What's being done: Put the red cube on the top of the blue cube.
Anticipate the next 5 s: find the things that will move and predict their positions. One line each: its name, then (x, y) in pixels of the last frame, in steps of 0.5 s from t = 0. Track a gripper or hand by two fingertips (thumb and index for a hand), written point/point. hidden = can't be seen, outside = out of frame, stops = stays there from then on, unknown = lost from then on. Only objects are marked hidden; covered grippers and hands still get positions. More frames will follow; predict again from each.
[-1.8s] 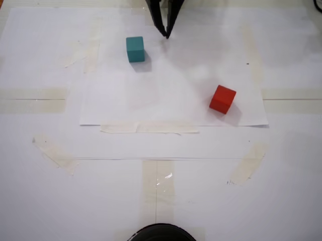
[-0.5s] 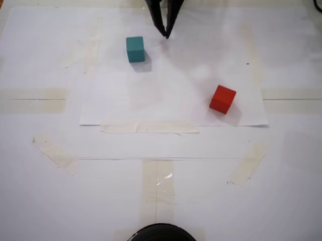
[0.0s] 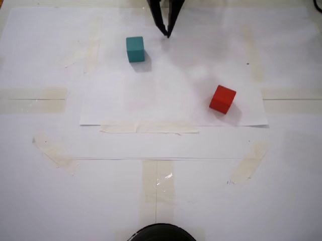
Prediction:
black robot gripper: (166, 35)/(169, 38) outside outside (226, 14)/(231, 18) (224, 32)/(234, 36) (222, 49)/(237, 54) (215, 66)/(239, 71) (207, 79)/(239, 83) (209, 87)/(239, 90) (211, 94)/(238, 98) (211, 98)/(236, 102)

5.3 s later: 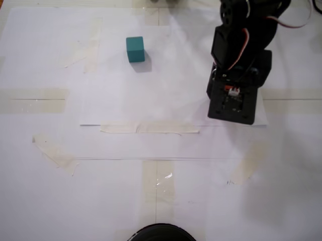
red cube: (223, 99) (220, 94) (218, 89) (216, 86) hidden hidden hidden (135, 28) (134, 31) (133, 33) (133, 35)
black robot gripper: (209, 97)/(234, 103) (207, 95)/(232, 99) (205, 93)/(229, 95) (191, 78)/(215, 79) (160, 43)/(183, 44) (146, 36)/(169, 36) (136, 36)/(158, 36) (126, 36)/(148, 35) (123, 39)/(145, 37) (122, 41)/(144, 39) (122, 42)/(144, 41)

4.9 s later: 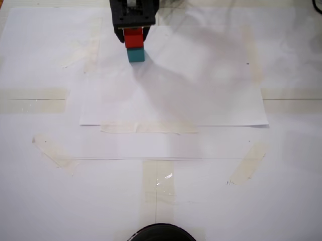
red cube: (133, 35) (133, 35) (135, 34) (135, 34) (135, 34) (135, 34) (135, 34) (135, 34) (128, 31) (109, 26) (150, 51)
blue cube: (135, 49) (135, 49) (135, 49) (135, 49) (135, 49) (135, 49) (135, 49) (135, 49) (135, 49) (146, 57) (180, 81)
black robot gripper: (122, 42)/(144, 41) (122, 42)/(144, 42) (118, 43)/(147, 42) (111, 33)/(152, 37) (103, 17)/(159, 28) (111, 12)/(167, 22) (130, 15)/(175, 18) (166, 17)/(177, 18) (173, 14)/(176, 18) (177, 14)/(181, 18) (179, 15)/(182, 19)
human hand: outside outside outside outside outside outside outside outside outside (112, 16)/(100, 29) (140, 36)/(131, 50)

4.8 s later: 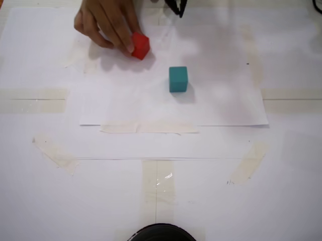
red cube: (139, 46) (166, 59) stops
black robot gripper: (178, 14)/(181, 18) (181, 17)/(184, 20) (171, 19)/(186, 18) outside outside (160, 4)/(197, 5) (154, 24)/(189, 29) (152, 39)/(185, 48) (150, 48)/(181, 58) (148, 54)/(177, 64) (149, 55)/(177, 66)

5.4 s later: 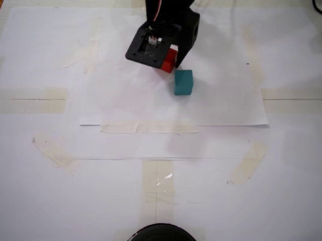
red cube: (166, 59) (162, 58) (164, 53) (167, 48) hidden (168, 47) (179, 57) (187, 66) (188, 70) stops
black robot gripper: (149, 57)/(177, 68) (149, 57)/(170, 67) (152, 55)/(171, 63) (154, 50)/(175, 55) (150, 47)/(171, 50) (156, 54)/(179, 54) (166, 64)/(190, 63) (174, 74)/(198, 72) (175, 78)/(199, 77) (171, 79)/(202, 78) (165, 77)/(207, 78)

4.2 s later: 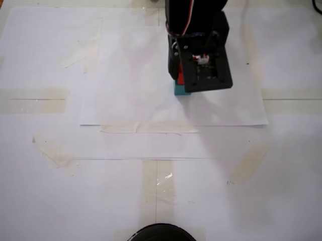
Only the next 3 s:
black robot gripper: (175, 79)/(199, 77) (169, 78)/(204, 78) (163, 77)/(209, 78) (155, 68)/(212, 72) (142, 32)/(201, 38) (138, 1)/(182, 2) outside

